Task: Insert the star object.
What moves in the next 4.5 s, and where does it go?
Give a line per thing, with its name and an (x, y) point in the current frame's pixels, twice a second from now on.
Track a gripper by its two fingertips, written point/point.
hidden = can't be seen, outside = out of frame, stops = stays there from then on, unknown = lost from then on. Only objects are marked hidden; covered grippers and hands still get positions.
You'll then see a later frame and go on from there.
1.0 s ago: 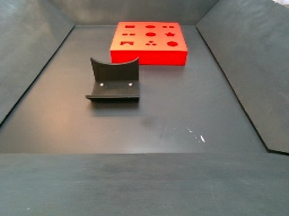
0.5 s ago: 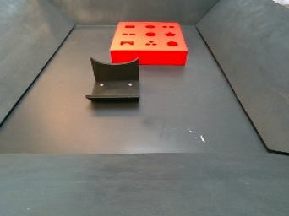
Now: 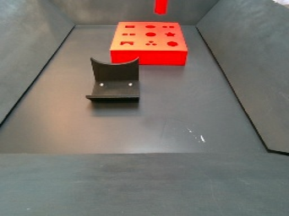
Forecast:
red star peg: (161, 1) (164, 3) (171, 8) (170, 10) (170, 12) (171, 15) (171, 18) (171, 20) (171, 25) (171, 28)
robot gripper: outside outside (165, 3)/(177, 4) (164, 6)/(176, 7) (164, 8)/(177, 9) (165, 11)/(177, 12) (165, 14)/(177, 15) (165, 17)/(177, 18) (165, 22)/(178, 23) (166, 25)/(178, 27)

